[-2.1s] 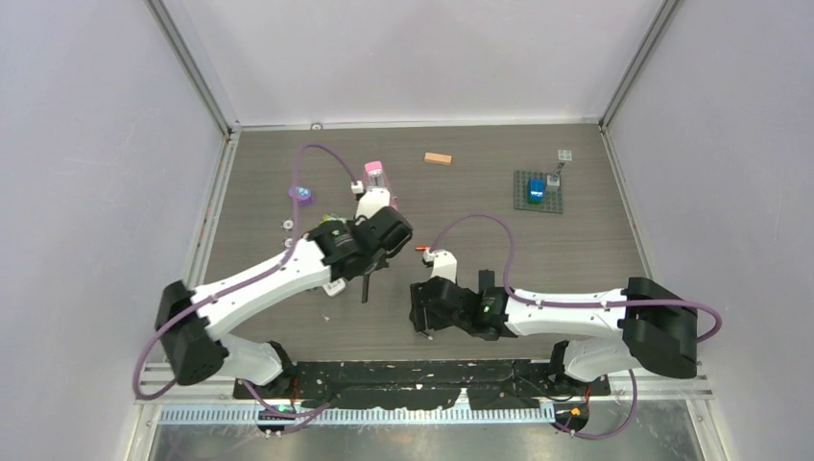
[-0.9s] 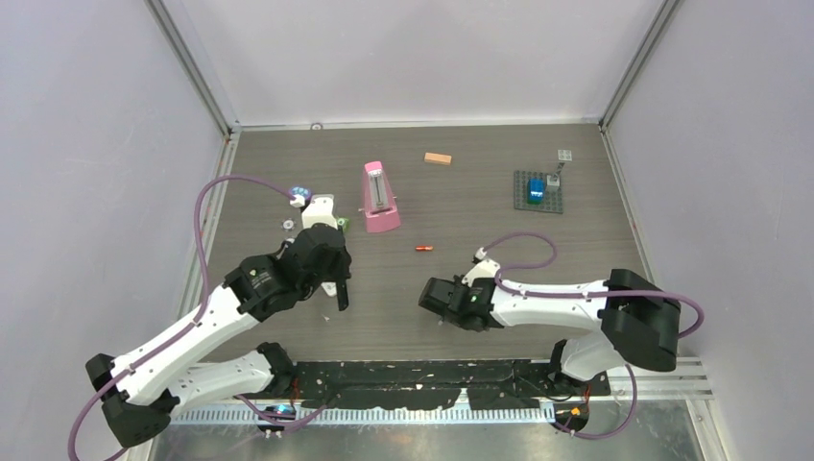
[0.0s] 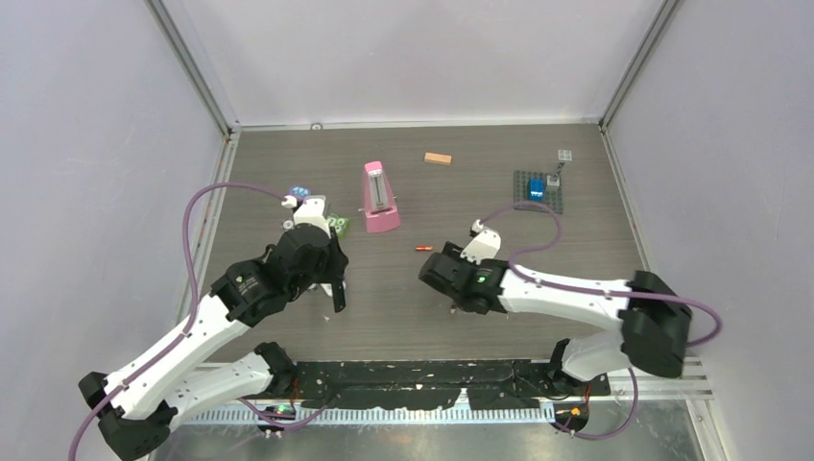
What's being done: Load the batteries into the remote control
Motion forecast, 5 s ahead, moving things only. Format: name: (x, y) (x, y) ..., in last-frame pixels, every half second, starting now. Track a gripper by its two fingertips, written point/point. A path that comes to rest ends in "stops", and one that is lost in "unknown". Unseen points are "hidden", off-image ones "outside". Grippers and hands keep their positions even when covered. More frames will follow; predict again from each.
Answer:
black remote control: (336, 279) (326, 274) (320, 270) (322, 270) (322, 269) (321, 269) (321, 269) (324, 270) (345, 270) (370, 268) (370, 264)
black battery: (457, 306) (457, 306) hidden hidden hidden hidden hidden (436, 276) (428, 274) (402, 287) hidden
robot's left gripper: (339, 258)/(345, 258) (330, 254)/(335, 254) (325, 253)/(330, 252) (328, 252)/(333, 252) (327, 251)/(332, 251) (326, 251)/(331, 251) (326, 251)/(331, 251) (324, 251)/(329, 251) (353, 254)/(357, 254) (374, 251)/(376, 249) (376, 243)/(377, 242)
robot's right gripper: (440, 272)/(465, 283) (443, 276)/(458, 252) (459, 305)/(456, 281) (459, 312)/(453, 290) (445, 308)/(441, 295) (447, 309)/(443, 293) (451, 306)/(450, 301) (443, 302)/(442, 300) (427, 239)/(429, 237) (396, 282)/(397, 280) (373, 280)/(374, 279)

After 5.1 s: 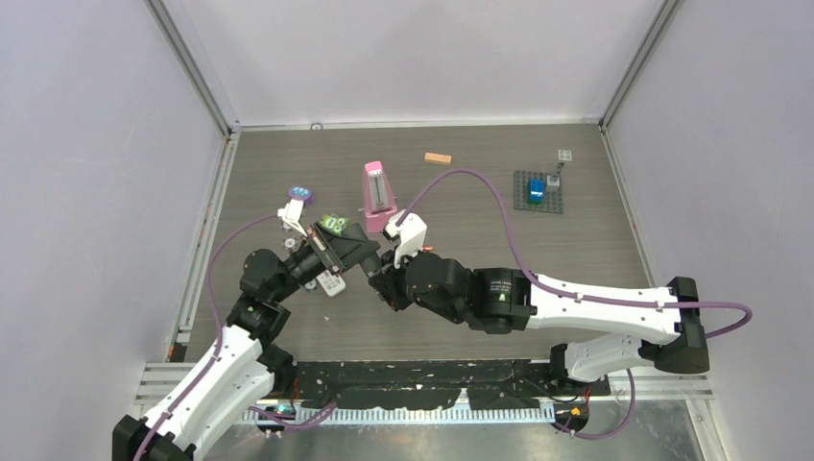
robot's right gripper: (373, 279)/(375, 277) (376, 277)/(378, 276) (375, 282)/(378, 280) (374, 289)/(381, 283) (368, 289)/(384, 277) (368, 280)/(404, 263) (370, 283)/(401, 279) (367, 273)/(395, 271) (372, 276)/(383, 268) (371, 286)/(375, 283) (376, 292)/(381, 287)

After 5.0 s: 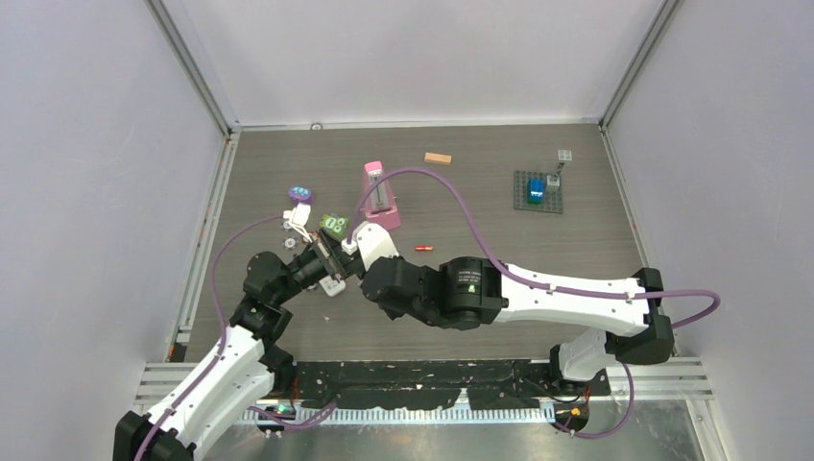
black remote control: (369, 266) hidden hidden hidden hidden hidden hidden (369, 274) (372, 274) (382, 267) (395, 255)
robot's left gripper: (379, 251)/(380, 250) (379, 251)/(380, 251) (379, 252)/(380, 251) (379, 252)/(380, 252) (379, 253)/(380, 253) (379, 254)/(380, 253) (378, 254)/(379, 253) (373, 258)/(376, 256) (376, 272)/(380, 270) (388, 269)/(391, 268) (405, 238)/(406, 237)
robot's right gripper: (377, 292)/(382, 286) (376, 293)/(378, 291) (376, 295)/(384, 286) (380, 290)/(383, 287) (379, 292)/(382, 290) (380, 292)/(387, 285) (381, 290)/(389, 284) (380, 290)/(386, 286) (399, 300)/(401, 299) (398, 290)/(400, 289) (404, 269)/(407, 268)

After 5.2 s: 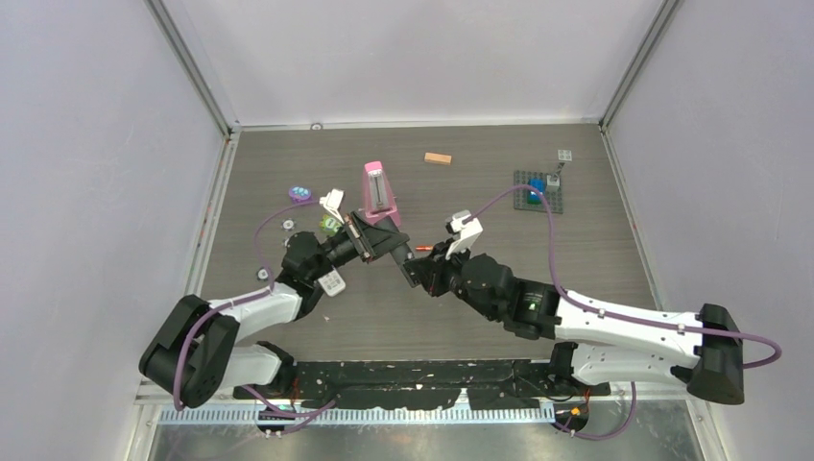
robot's right gripper: (411, 262)/(413, 261) (410, 264)/(413, 263) (408, 272)/(411, 270) (405, 275)/(415, 268) (404, 269)/(427, 257) (400, 258)/(432, 257) (392, 257)/(415, 265) (393, 264)/(405, 272) (394, 267)/(399, 272) (392, 262)/(406, 273) (407, 268)/(414, 271)

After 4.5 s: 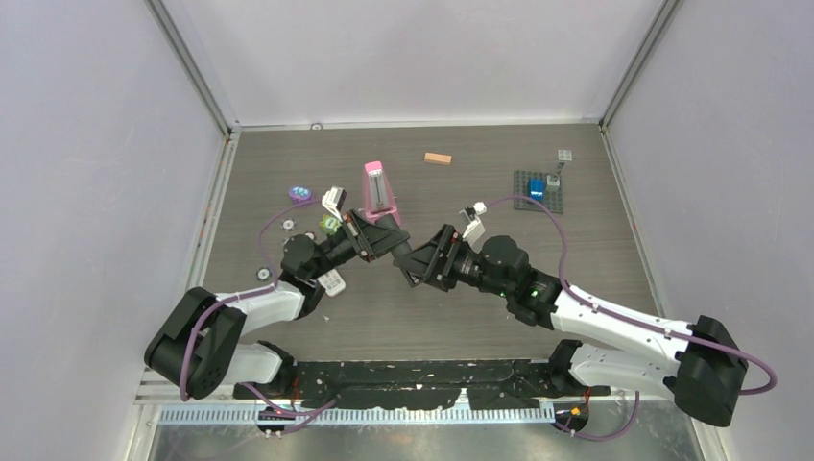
black remote control: (401, 251) (399, 250) (398, 250) (396, 251) (385, 257) (365, 268) (355, 265) (349, 262) (350, 262) (354, 268) (371, 274)
black battery: hidden hidden (407, 270) (405, 271) (394, 278) (376, 288) (366, 284) (360, 280) (361, 280) (364, 287) (379, 295)
red and orange battery: hidden hidden (424, 248) (424, 248) (424, 248) (424, 248) (424, 248) (424, 248) (424, 248) (420, 252) (393, 256)
robot's left gripper: (408, 234)/(408, 232) (407, 233)/(407, 232) (406, 231)/(405, 230) (406, 232)/(406, 231) (387, 242)/(387, 241) (366, 252)/(368, 251) (354, 247)/(355, 246) (350, 245)/(351, 244) (352, 245)/(353, 244) (359, 252)/(360, 251) (378, 258)/(378, 257)
robot's right gripper: (395, 261)/(408, 271) (408, 269)/(414, 272) (408, 268)/(411, 269) (404, 266)/(419, 272) (441, 248)/(460, 251) (427, 247)/(448, 250) (415, 238)/(426, 248) (422, 247)/(431, 257) (421, 247)/(424, 250) (420, 253)/(424, 254) (391, 257)/(394, 257)

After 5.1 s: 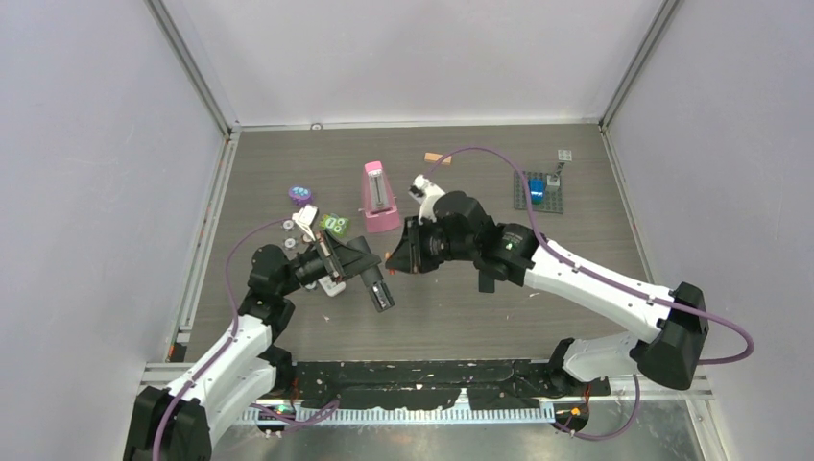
black remote control: (371, 274) (371, 271) (371, 270) (371, 270) (371, 270) (371, 270) (371, 270) (371, 270) (371, 268) (366, 261) (355, 259)
black battery: (380, 294) (380, 292) (380, 292) (380, 292) (380, 292) (380, 292) (380, 292) (380, 292) (380, 288) (377, 278) (367, 272)
red and orange battery: (389, 264) (389, 283) (388, 292) (387, 292) hidden (389, 293) (389, 293) (389, 293) (388, 289) (381, 276) (370, 269)
robot's left gripper: (378, 258)/(378, 256) (378, 255)/(378, 253) (379, 254)/(379, 253) (379, 255)/(380, 253) (379, 255)/(380, 253) (379, 255)/(380, 253) (379, 255)/(380, 253) (379, 256)/(380, 254) (380, 253)/(379, 251) (370, 241)/(368, 238) (358, 239)/(356, 236)
robot's right gripper: (389, 263)/(393, 262) (392, 282)/(395, 280) (385, 291)/(388, 289) (388, 292)/(392, 290) (386, 294)/(393, 291) (384, 292)/(394, 287) (384, 285)/(387, 284) (385, 288)/(386, 287) (387, 274)/(396, 272) (384, 282)/(405, 280) (378, 265)/(393, 268)

